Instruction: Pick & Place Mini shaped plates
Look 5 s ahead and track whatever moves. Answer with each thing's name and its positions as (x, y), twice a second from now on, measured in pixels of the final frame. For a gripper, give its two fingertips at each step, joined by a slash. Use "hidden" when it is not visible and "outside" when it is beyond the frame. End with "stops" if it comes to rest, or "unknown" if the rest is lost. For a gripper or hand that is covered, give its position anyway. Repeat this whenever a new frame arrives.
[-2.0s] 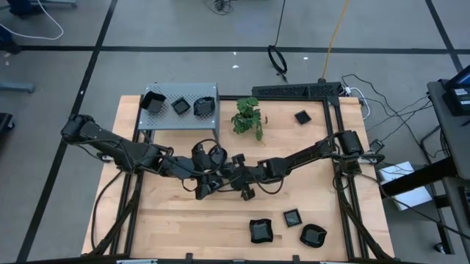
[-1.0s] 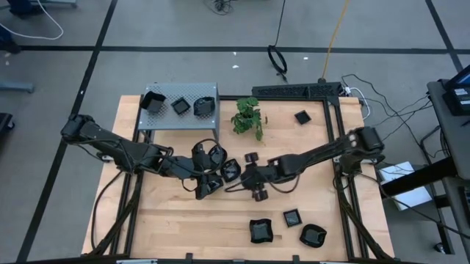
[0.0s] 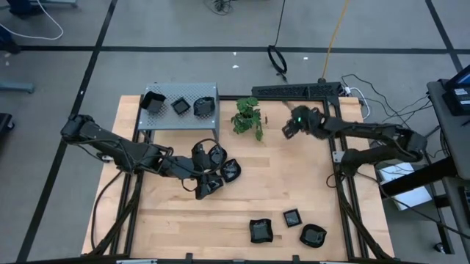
small black square plate: hidden hidden hidden hidden (262, 156) (252, 165) (239, 170) (235, 165) (236, 160) stops
black rounded mini plate: (230, 170) (230, 170) (230, 170) (230, 170) (230, 170) (229, 171) (222, 174) (217, 175) stops
black flared square dish: (211, 183) (211, 183) (211, 183) (211, 183) (211, 183) (211, 183) (205, 186) (202, 188) stops
robot's right gripper: (289, 120)/(295, 116) (293, 119)/(299, 116) (294, 120)/(298, 117) (295, 119)/(296, 119) (272, 143)/(272, 143) (250, 172)/(250, 172) (235, 176)/(235, 176) (236, 165)/(236, 163) (241, 169)/(241, 162) (264, 195)/(262, 188) (259, 224)/(255, 215)

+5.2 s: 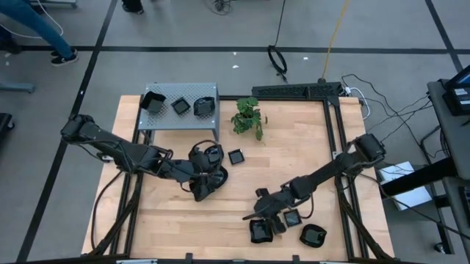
black flared square dish: (261, 231) (261, 231) (245, 199) (238, 179) stops
black flared square dish: (202, 188) (202, 188) (202, 188) (202, 188) (202, 188) (202, 188) (202, 188) (201, 187) (201, 187) (201, 188) (199, 170)
robot's left gripper: (219, 171)/(221, 179) (218, 175)/(219, 183) (218, 174)/(219, 182) (218, 173)/(219, 181) (214, 173)/(215, 180) (196, 170)/(200, 176) (196, 174)/(201, 182) (195, 172)/(201, 181) (196, 176)/(201, 182) (201, 183)/(201, 183) (204, 174)/(204, 174)
robot's right gripper: (258, 226)/(255, 217) (256, 226)/(255, 223) (240, 191)/(240, 191) (235, 170)/(235, 169) (239, 167)/(238, 161) (266, 146)/(267, 141) (282, 147)/(283, 141) stops

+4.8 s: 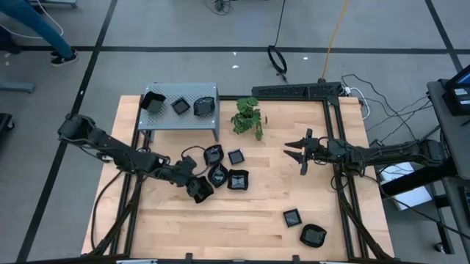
black flared square dish: (201, 189) (198, 142) (170, 113) (157, 94) (175, 92) (168, 75) (153, 88) (151, 96) (152, 97) (156, 96) (158, 96)
robot's left gripper: (202, 182)/(202, 182) (195, 137)/(195, 137) (159, 101)/(159, 100) (143, 93)/(143, 93) (170, 89)/(170, 89) (160, 70)/(160, 69) (144, 91)/(144, 91) (138, 101)/(139, 101) (139, 105)/(142, 102) (143, 97)/(150, 92) (144, 99)/(148, 96)

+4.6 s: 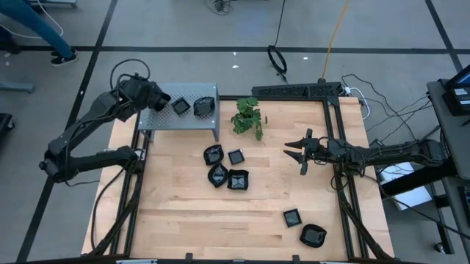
robot's left gripper: (143, 99)/(150, 94) (145, 98)/(147, 97) (146, 96)/(146, 95) (152, 96)/(152, 96) (153, 96)/(157, 93) (163, 90)/(169, 89) (174, 96)/(180, 96) (199, 102)/(204, 104) (226, 117)/(230, 121) (237, 131)/(241, 135) (237, 131)/(241, 136)

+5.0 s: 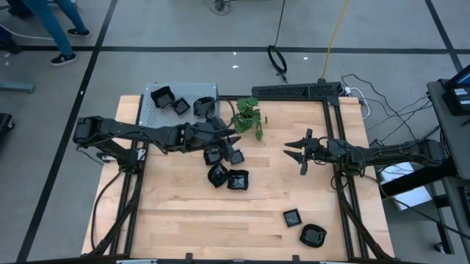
black flared square dish: (238, 180) (238, 180) (238, 180) (238, 180) (238, 180) (238, 180) (240, 180) (243, 169) (210, 124) (170, 94) (165, 94)
robot's left gripper: (237, 131)/(241, 136) (237, 131)/(241, 136) (238, 132)/(242, 137) (234, 167)/(234, 173) (231, 181)/(229, 188) (240, 188)/(238, 195) (238, 185)/(238, 189) (244, 190)/(244, 191) (218, 127)/(218, 127) (173, 101)/(173, 101) (164, 96)/(164, 96)

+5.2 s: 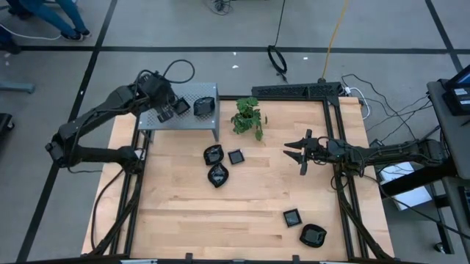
robot's left gripper: (162, 95)/(163, 96) (165, 97)/(165, 98) (161, 93)/(165, 98) (189, 105)/(194, 110) (209, 151)/(212, 157) (215, 182)/(216, 190) (224, 184)/(226, 190) (226, 186)/(226, 193) (224, 180)/(224, 187) (221, 172)/(222, 179) (221, 179)/(221, 179)

